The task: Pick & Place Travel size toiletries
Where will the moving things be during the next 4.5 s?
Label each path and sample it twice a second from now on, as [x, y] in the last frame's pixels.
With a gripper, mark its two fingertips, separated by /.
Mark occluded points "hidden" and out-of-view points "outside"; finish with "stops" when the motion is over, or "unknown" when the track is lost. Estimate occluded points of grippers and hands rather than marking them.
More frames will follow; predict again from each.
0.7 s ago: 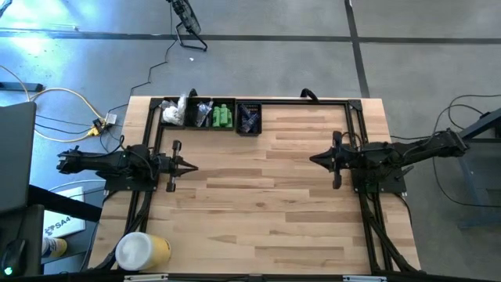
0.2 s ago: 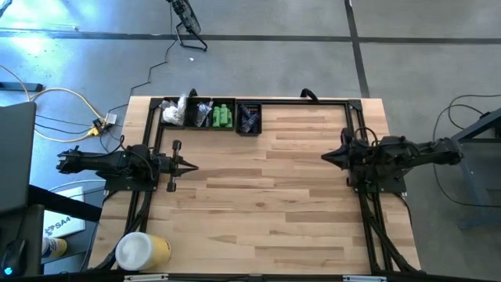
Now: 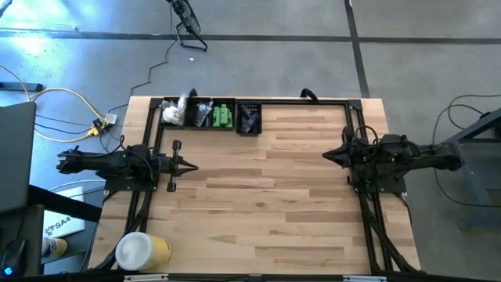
robot's right gripper: [322, 156]/[322, 155] [330, 151]/[330, 151] [334, 147]/[334, 146] [326, 150]/[326, 150] [316, 157]/[316, 157] stops

